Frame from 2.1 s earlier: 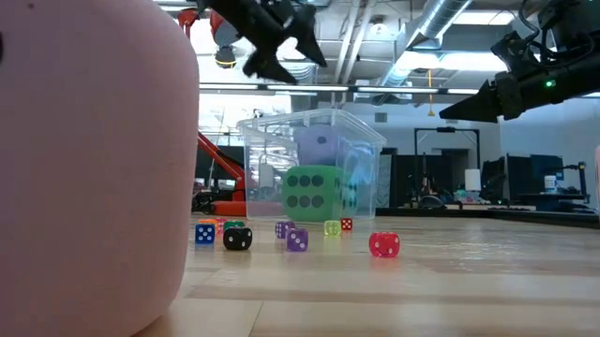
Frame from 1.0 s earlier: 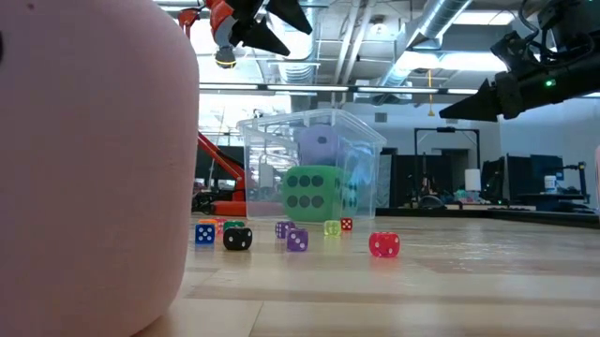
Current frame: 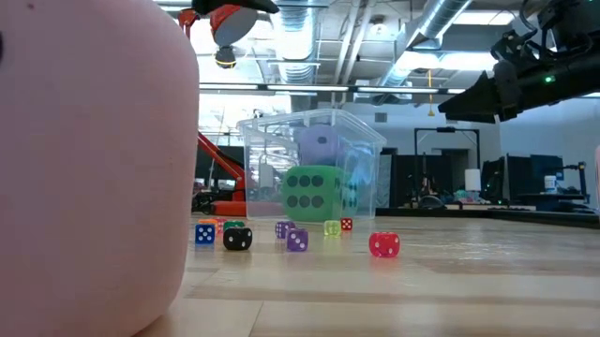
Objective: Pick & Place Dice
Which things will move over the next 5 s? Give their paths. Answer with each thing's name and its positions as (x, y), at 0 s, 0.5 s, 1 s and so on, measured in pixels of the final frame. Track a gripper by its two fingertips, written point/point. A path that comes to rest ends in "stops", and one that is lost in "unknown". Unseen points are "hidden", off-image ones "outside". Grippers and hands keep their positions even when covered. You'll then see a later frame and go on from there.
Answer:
left gripper: (278, 11)/(298, 0) (262, 44)/(285, 20) (251, 71)/(277, 37) (261, 76)/(287, 41) (271, 81)/(297, 44) (272, 95)/(298, 53) (262, 119)/(289, 89) (225, 173)/(247, 158) (228, 180)/(246, 170) (238, 114)/(257, 95) (227, 72)/(234, 47)

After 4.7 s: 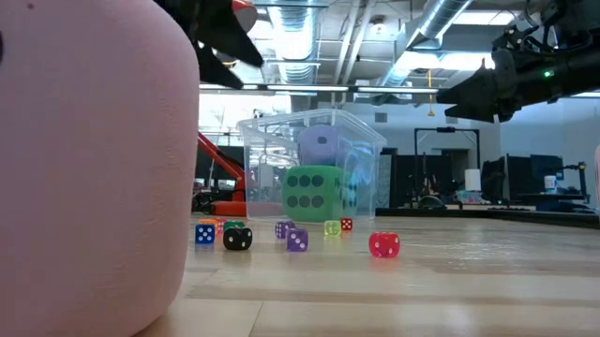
left gripper: (242, 88)/(262, 66) (217, 61)/(216, 35) (198, 39)/(180, 11) outside outside outside outside outside outside outside outside
right gripper: (436, 97)/(445, 113) (436, 97)/(445, 113) (436, 96)/(445, 113) (436, 90)/(445, 110) (436, 74)/(446, 96) (437, 76)/(447, 98) (438, 79)/(447, 99) (438, 81)/(448, 101) (439, 84)/(448, 104) (440, 86)/(449, 106) (441, 80)/(449, 99)

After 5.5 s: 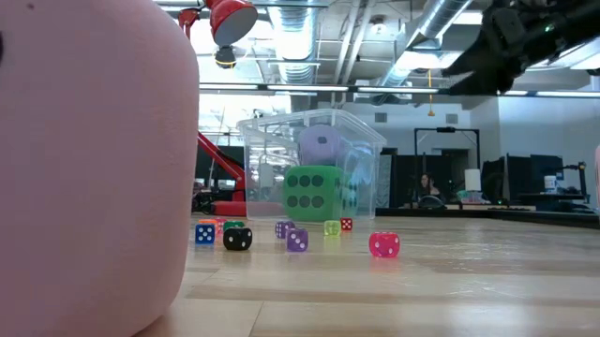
right gripper: (442, 74)/(448, 92) (438, 106)/(448, 118) (437, 121)/(453, 129) (402, 125)/(428, 130) (398, 137)/(426, 139) (396, 136)/(425, 138) (405, 125)/(432, 129) (438, 106)/(465, 119) (487, 98)/(508, 114) outside outside

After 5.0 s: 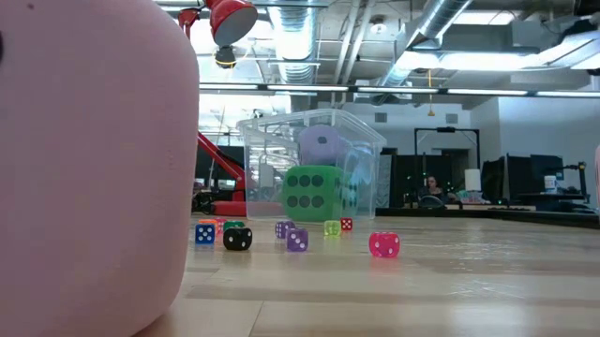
pink foam die: (598, 185) (598, 185) (598, 185) (598, 185) (598, 185) (592, 192) (588, 194) (584, 194) (540, 105) (394, 28) (340, 66)
right gripper: outside outside outside outside outside outside outside outside (530, 54)/(572, 61) (392, 11)/(426, 14) (337, 58)/(360, 60)

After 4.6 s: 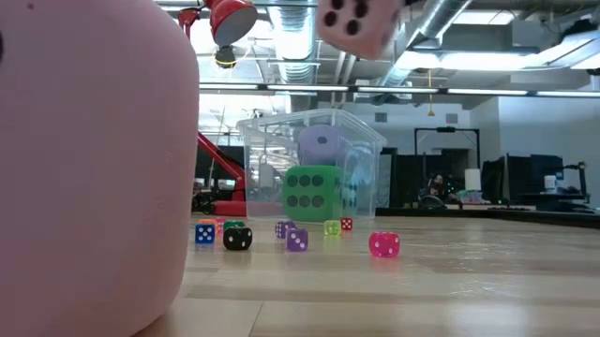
pink foam die: (360, 15) (335, 78) (317, 115) (306, 102) (297, 85) (297, 86) (297, 86) (297, 86) (296, 86) (300, 90) (306, 97)
left gripper: outside outside outside outside outside outside outside outside outside (238, 57)/(238, 35) (273, 55)/(275, 33)
right gripper: (358, 0)/(389, 3) (332, 73)/(352, 75) (313, 113)/(327, 116) (300, 98)/(316, 101) (289, 82)/(307, 85) (289, 83)/(307, 86) (289, 84)/(307, 86) (289, 84)/(307, 86) (287, 83)/(305, 86) (292, 86)/(308, 89) (299, 93)/(314, 95)

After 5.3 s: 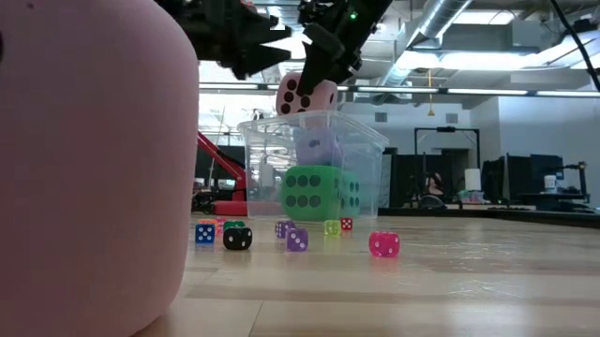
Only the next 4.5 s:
pink foam die: (307, 99) (307, 102) (304, 104) (304, 105) (305, 106) (305, 107) (303, 106) (301, 104) (302, 112) (295, 133)
left gripper: (291, 54)/(292, 33) (302, 66)/(305, 45) (302, 70)/(306, 49) (300, 73)/(303, 51) (297, 75)/(300, 54) (295, 77)/(297, 54) (295, 71)/(297, 48) (297, 65)/(300, 43) (301, 77)/(307, 60) (297, 84)/(304, 68)

